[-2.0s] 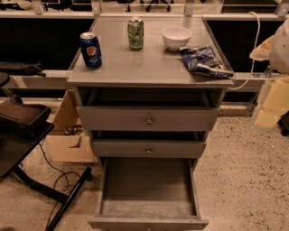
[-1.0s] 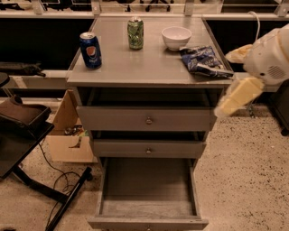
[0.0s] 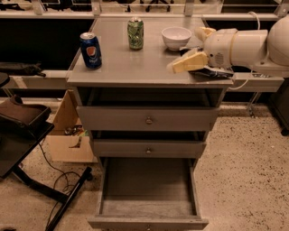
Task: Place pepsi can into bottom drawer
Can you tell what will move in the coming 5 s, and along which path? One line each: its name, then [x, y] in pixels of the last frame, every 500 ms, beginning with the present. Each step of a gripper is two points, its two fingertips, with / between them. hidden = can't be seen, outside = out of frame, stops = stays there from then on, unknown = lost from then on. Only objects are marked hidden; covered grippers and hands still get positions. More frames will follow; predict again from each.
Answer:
blue pepsi can: [91, 51] [91, 51] [91, 51] [91, 51] [91, 51] [90, 51] [88, 51] [87, 51] [92, 51] [100, 51] [108, 51]
robot gripper with yellow fingers: [168, 69]/[196, 31] [161, 68]/[186, 31] [138, 65]/[160, 33] [115, 62]/[135, 35] [95, 57]/[118, 32] [81, 52]/[105, 32] [71, 47]/[89, 35] [73, 46]/[87, 36] [79, 45]/[93, 35] [86, 45]/[102, 34] [93, 45]/[111, 33]

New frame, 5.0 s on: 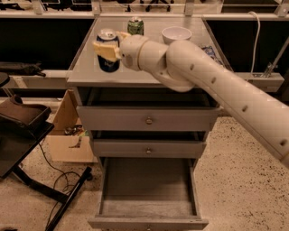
blue pepsi can: [108, 51] [119, 90] [131, 130] [131, 135] [134, 141] [142, 152] [149, 162] [154, 171] [158, 178] [154, 178] [149, 179]
robot gripper with yellow fingers: [93, 45]/[111, 33] [106, 86]/[122, 74] [119, 126]/[134, 115] [119, 132]/[134, 121] [122, 138]/[137, 127] [131, 150]/[143, 138] [140, 163]/[149, 149] [145, 170]/[155, 158] [149, 176]/[160, 166] [145, 177]/[155, 166] [141, 180]/[149, 168]

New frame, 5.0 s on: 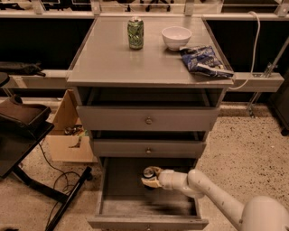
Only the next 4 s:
robot gripper with yellow fingers: [141, 180]/[149, 168] [143, 180]/[150, 169] [147, 180]/[156, 171] [147, 181]/[156, 171] [146, 182]/[156, 171] [148, 192]/[160, 167] [152, 199]/[163, 166] [170, 200]/[185, 167] [188, 200]/[206, 167]

